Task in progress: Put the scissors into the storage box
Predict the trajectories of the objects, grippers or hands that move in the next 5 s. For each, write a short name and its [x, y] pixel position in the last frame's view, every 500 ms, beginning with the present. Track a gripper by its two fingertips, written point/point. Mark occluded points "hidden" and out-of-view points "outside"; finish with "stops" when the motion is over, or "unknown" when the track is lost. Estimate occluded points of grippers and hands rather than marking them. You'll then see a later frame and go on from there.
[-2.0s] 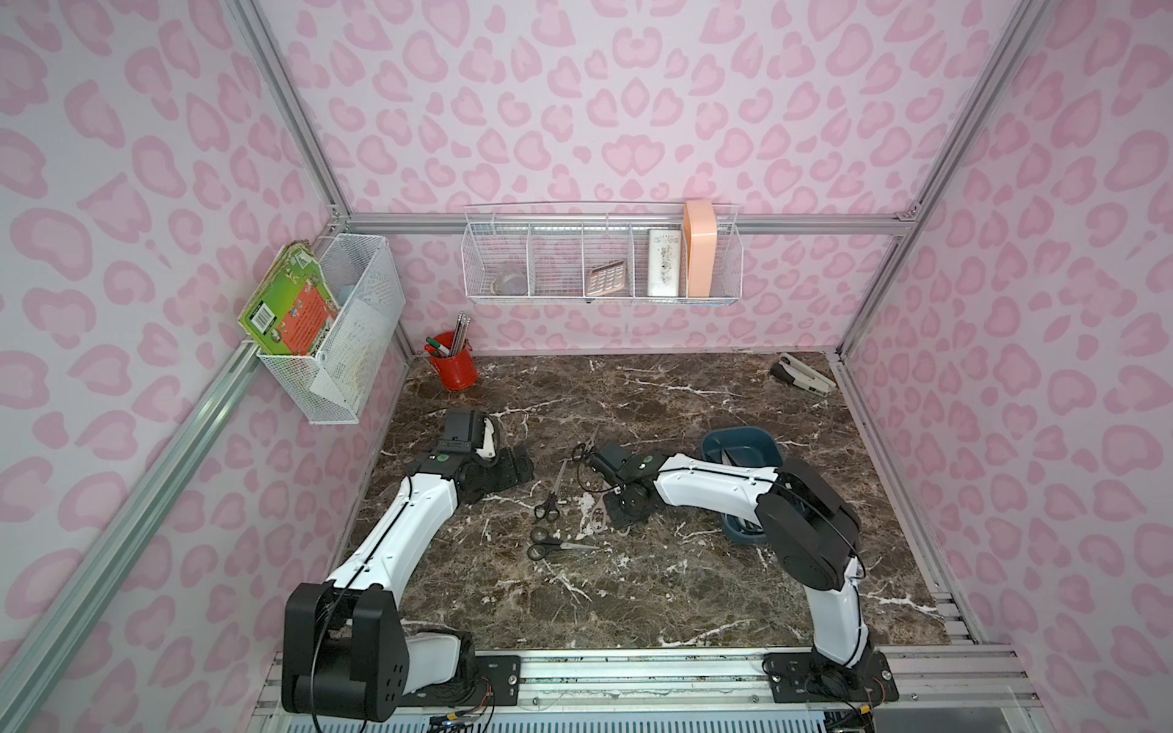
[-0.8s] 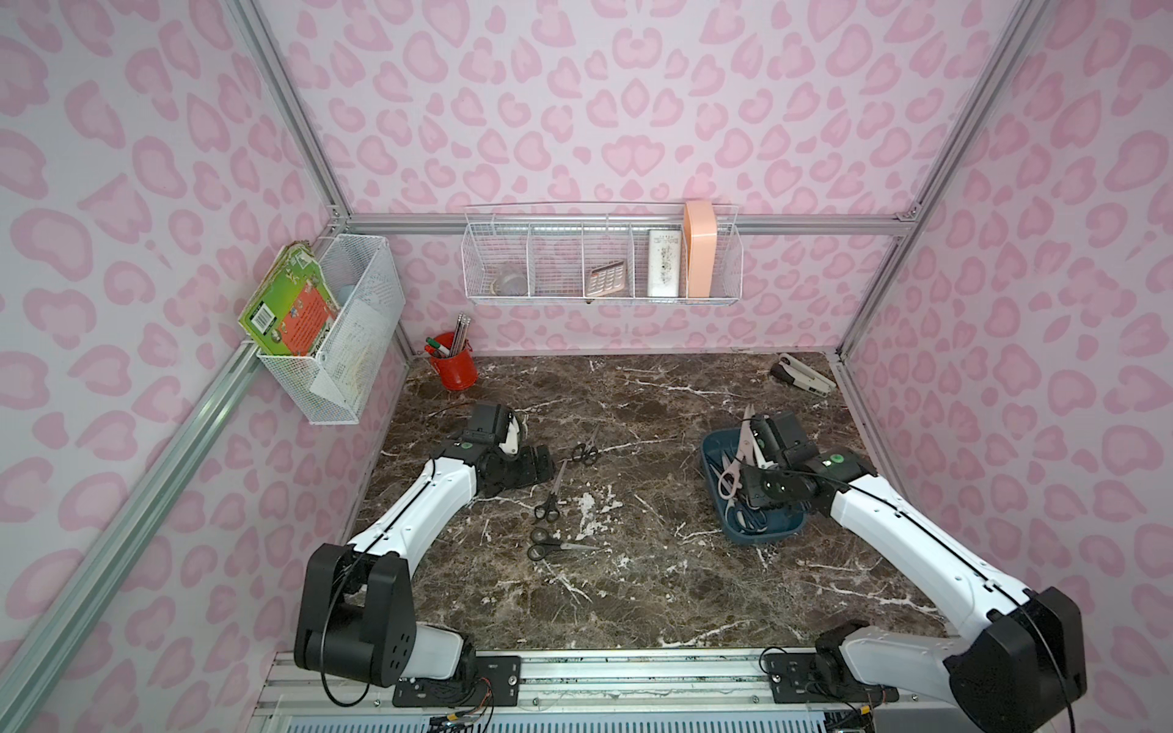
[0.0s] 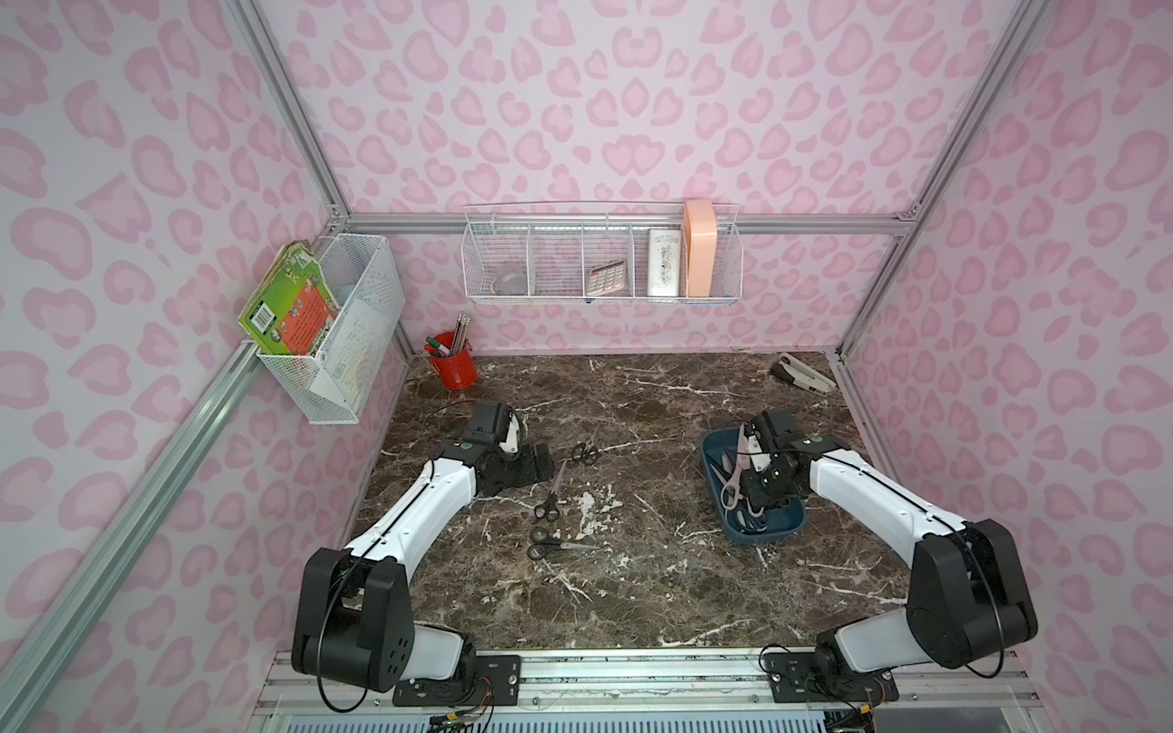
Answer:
pink scissors: [739, 473] [735, 480] [731, 486] [731, 487] [733, 491] [736, 497] [737, 500] [737, 500] [737, 500] hidden hidden
left gripper: [554, 475]/[546, 447] [552, 477]/[545, 449] [550, 478]/[544, 451] [550, 478]/[544, 451] [550, 479]/[544, 451] [549, 480]/[543, 452] [548, 480]/[543, 453] [539, 476]/[533, 449] stops
right gripper: [748, 506]/[742, 478] [743, 504]/[737, 476] [742, 497]/[736, 470] [738, 474]/[734, 448] [726, 462]/[724, 438] [723, 468]/[721, 444] [720, 465]/[718, 442] [656, 460]/[651, 434] [581, 460]/[574, 432] stops

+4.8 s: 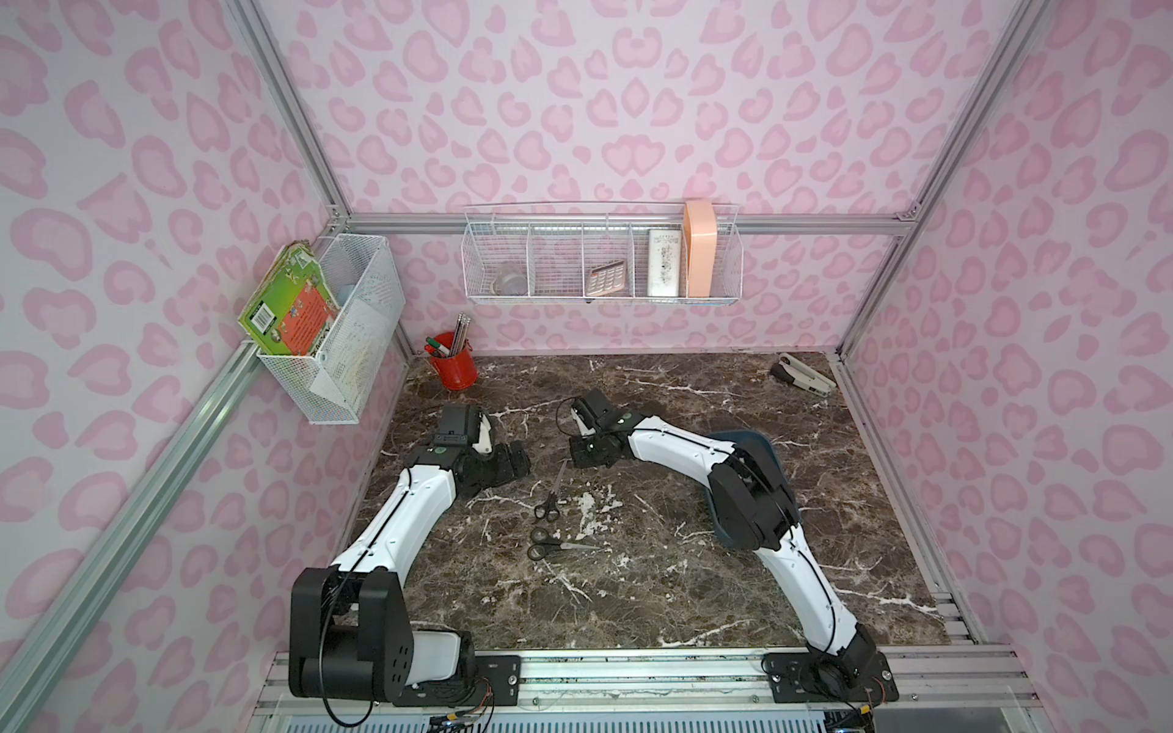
small black scissors: hidden [598, 453] [598, 453] [598, 453] [597, 453] [594, 453] [600, 458] [615, 471] [622, 481] stops
right gripper: [575, 465]/[570, 440] [590, 462]/[585, 436] [589, 462]/[582, 439] [588, 463]/[579, 441] [586, 463]/[577, 443] [585, 460]/[575, 440] [593, 467]/[583, 447] [608, 480]/[597, 460] [612, 487]/[601, 464] stops

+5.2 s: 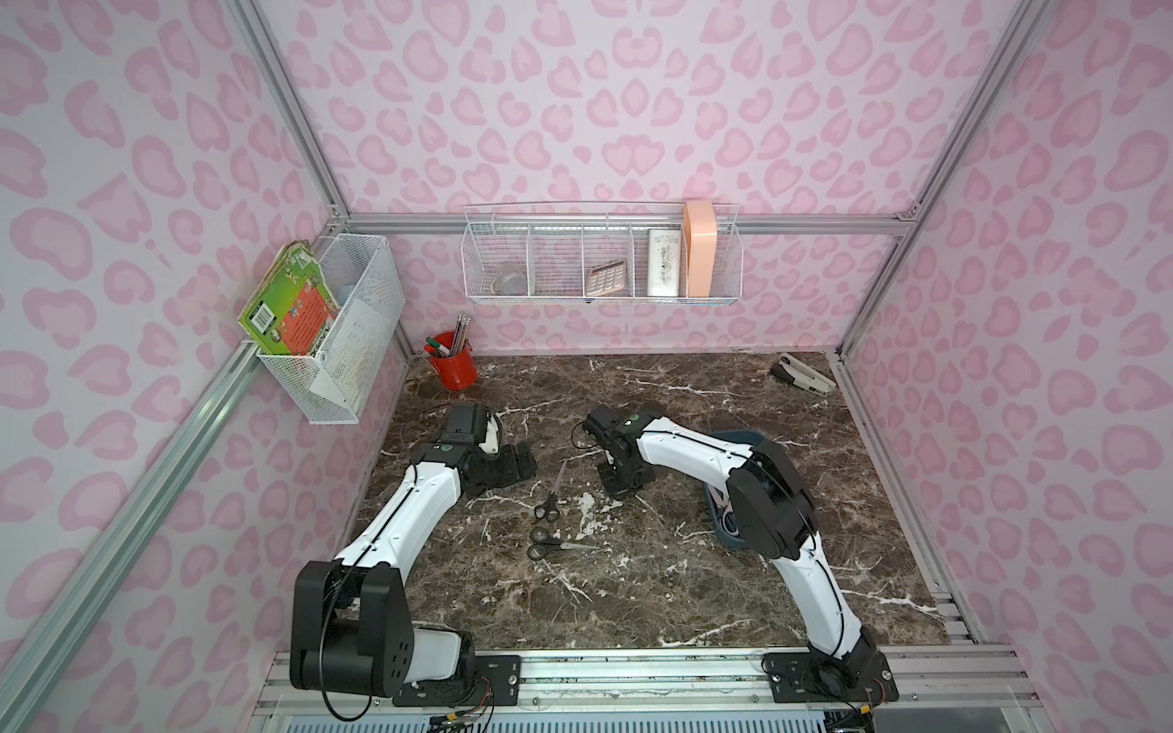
small black scissors: [619, 484] [616, 476] [614, 476] [614, 476] [616, 476] [616, 476] [632, 469] [707, 482] [741, 496] [733, 500] [733, 500]
left gripper: [537, 473]/[530, 445] [537, 473]/[530, 445] [537, 473]/[530, 445] [539, 473]/[531, 445] [539, 473]/[531, 445] [539, 473]/[531, 445] [539, 473]/[531, 445] [541, 474]/[534, 446] [542, 478]/[534, 452] [550, 483]/[540, 458] [576, 489]/[563, 464]
right gripper: [610, 495]/[599, 471] [605, 480]/[596, 454] [618, 476]/[610, 451] [613, 487]/[605, 461] [614, 487]/[607, 463] [614, 486]/[607, 464] [632, 481]/[624, 458] [705, 498]/[699, 473] [749, 503]/[742, 476] [713, 482]/[708, 454] [679, 480]/[674, 450]

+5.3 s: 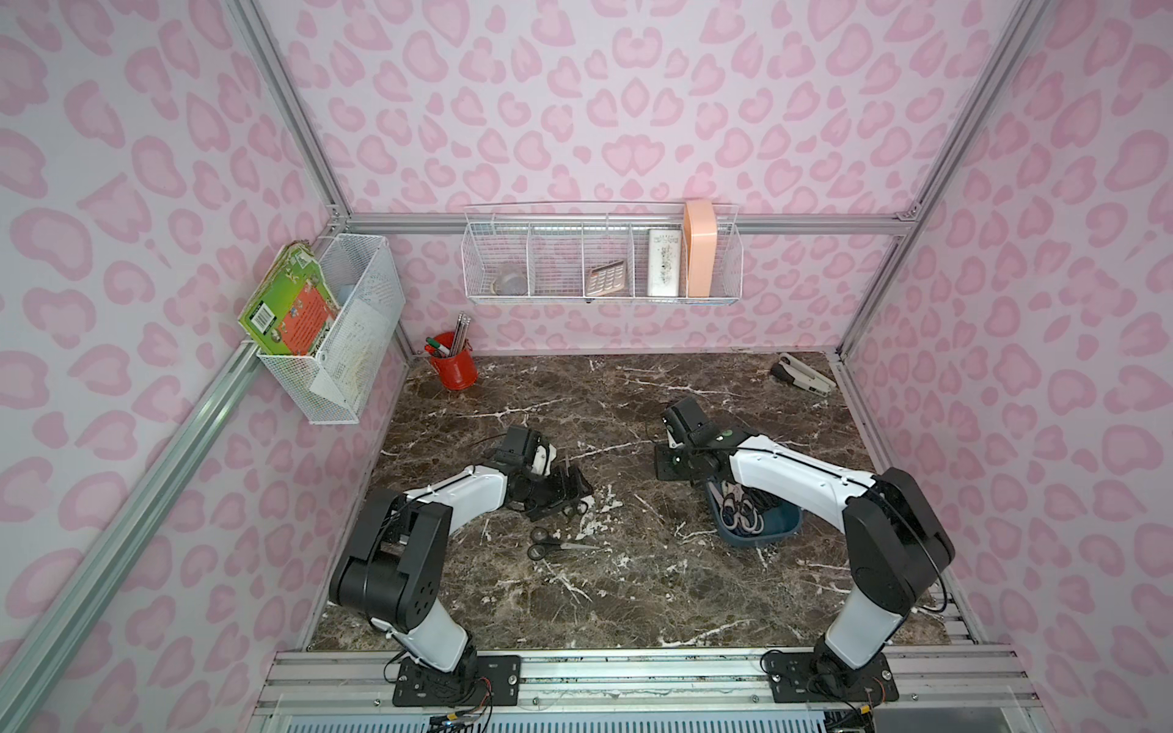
small black scissors: [572, 497] [577, 497] [577, 497] [577, 497] [576, 497] [583, 491] [645, 487] [715, 490] [738, 489] stops
left gripper: [592, 493]/[577, 467] [571, 465]/[557, 440] [535, 462]/[520, 438] [526, 465]/[511, 441] [524, 465]/[510, 442] [524, 465]/[510, 442] [525, 469]/[512, 445] [529, 472]/[515, 448] [534, 485]/[521, 461] [546, 518]/[532, 491] [568, 535]/[556, 506]
right gripper: [658, 478]/[654, 447] [622, 491]/[615, 462] [585, 505]/[576, 476] [571, 515]/[562, 487] [567, 512]/[558, 488] [574, 507]/[566, 485] [636, 504]/[630, 478] [708, 507]/[703, 479] [743, 501]/[737, 473] [711, 484]/[706, 456] [682, 475]/[678, 446]

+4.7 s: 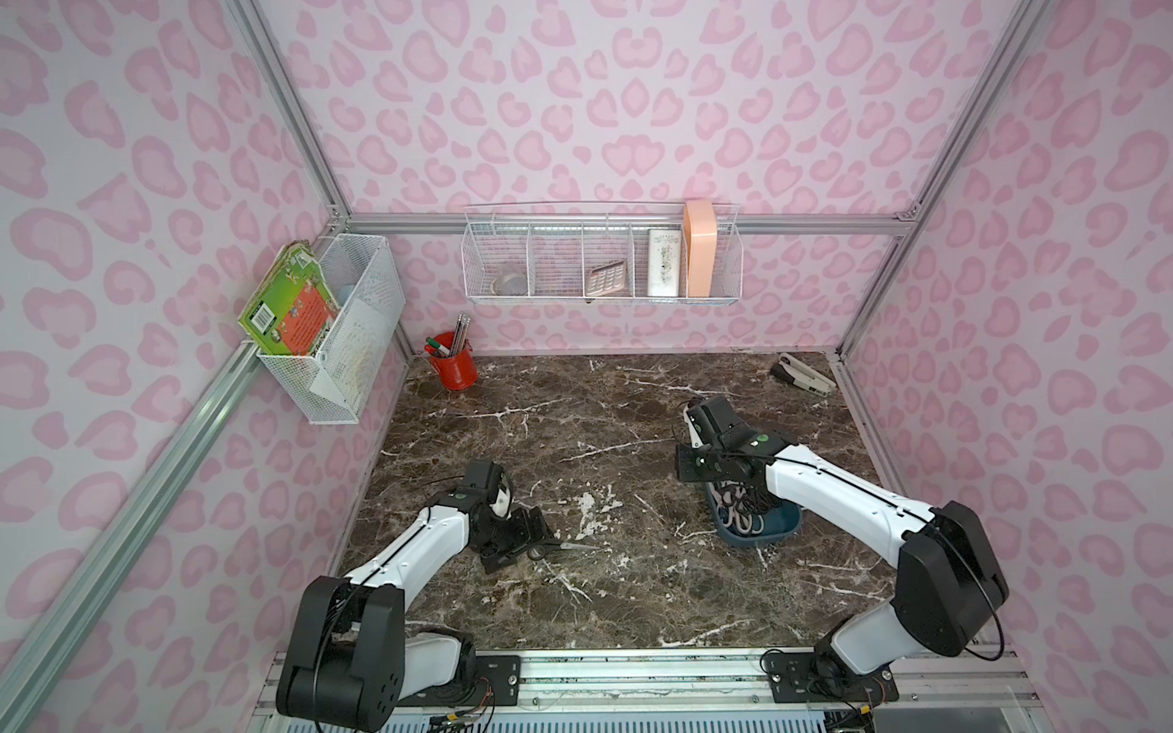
larger black scissors: [557, 544] [570, 544] [629, 535] [629, 535] [629, 537] [637, 534] [638, 536] [638, 539] [638, 541] [640, 526] [711, 495]
left gripper: [554, 537]/[539, 509] [582, 532]/[571, 502] [630, 509]/[616, 480] [575, 465]/[562, 441] [564, 474]/[551, 448] [563, 475]/[550, 449] [563, 471]/[550, 446] [562, 474]/[549, 449] stops
right gripper: [680, 478]/[676, 449] [684, 474]/[680, 444] [691, 487]/[687, 456] [651, 553]/[641, 524] [643, 534]/[637, 505] [626, 519]/[617, 491] [628, 553]/[617, 526] [629, 562]/[619, 535] [630, 563]/[621, 537] [634, 546]/[625, 520] [704, 512]/[698, 485]

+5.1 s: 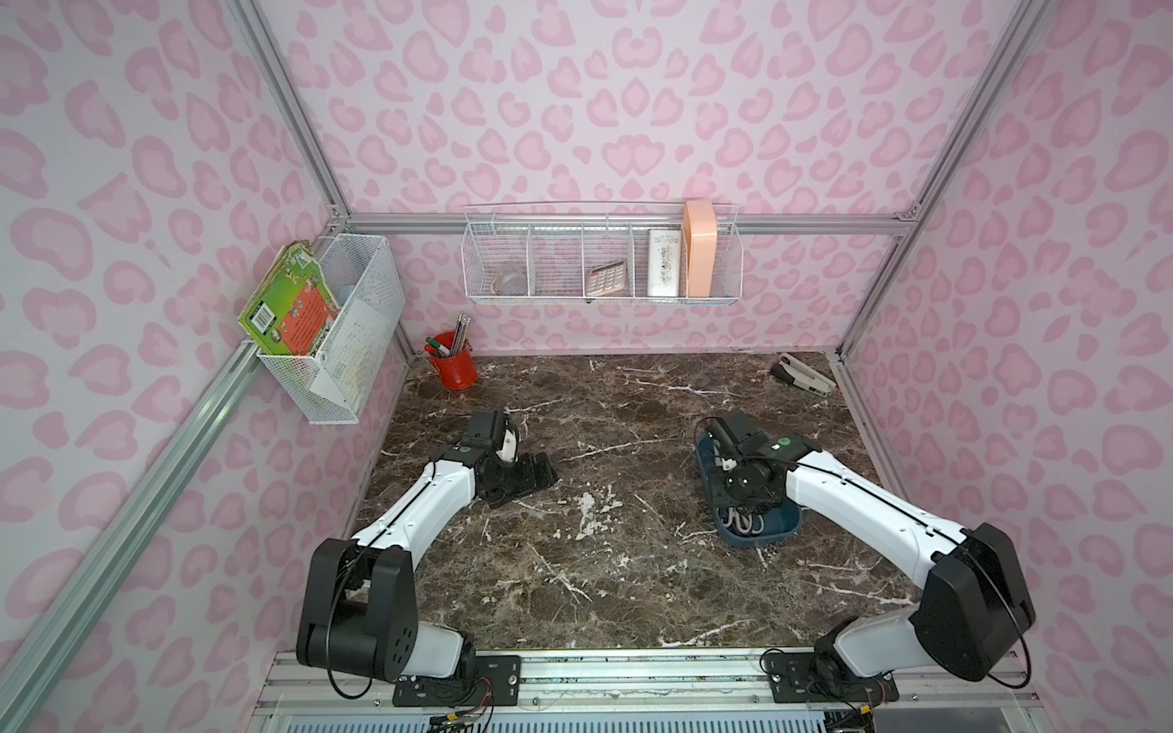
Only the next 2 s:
larger black scissors: [726, 489] [744, 491] stops
left gripper: [555, 480]/[546, 454] [543, 480]/[537, 453] [510, 475]/[506, 454] [505, 484]/[503, 459] [522, 492]/[522, 464]
right gripper: [718, 506]/[713, 478] [737, 504]/[731, 475] [784, 475]/[784, 447] [786, 504]/[786, 476] [776, 493]/[774, 468]

